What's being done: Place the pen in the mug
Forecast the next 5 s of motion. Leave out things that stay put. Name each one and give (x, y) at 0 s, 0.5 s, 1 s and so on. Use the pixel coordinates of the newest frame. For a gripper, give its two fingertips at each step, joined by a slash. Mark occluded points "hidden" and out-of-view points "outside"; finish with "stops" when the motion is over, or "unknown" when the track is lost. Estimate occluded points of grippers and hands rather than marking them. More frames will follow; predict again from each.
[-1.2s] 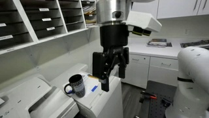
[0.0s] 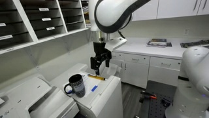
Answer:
yellow pen: (97, 78) (97, 78) (97, 78) (97, 78) (97, 78) (97, 78) (97, 77) (96, 76) (94, 73) (89, 67) (86, 64)
gripper: (107, 67)/(98, 74) (104, 68)/(96, 73) (103, 67)/(97, 73) (104, 68)/(97, 74) (101, 70)/(95, 76) (98, 71)/(93, 77) (96, 74)/(93, 78) (95, 76)/(94, 77) (90, 71)/(89, 72) (86, 65)/(86, 66) (82, 64)/(82, 64)

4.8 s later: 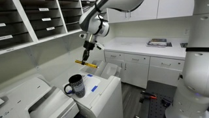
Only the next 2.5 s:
yellow pen: (87, 64) (86, 64) (79, 63) (73, 64) (68, 67) (66, 69)
gripper: (83, 64)/(83, 64) (82, 64)/(82, 64) (75, 62)/(76, 62) (67, 59)/(68, 59) (62, 62)/(63, 63) (63, 67)/(64, 68)

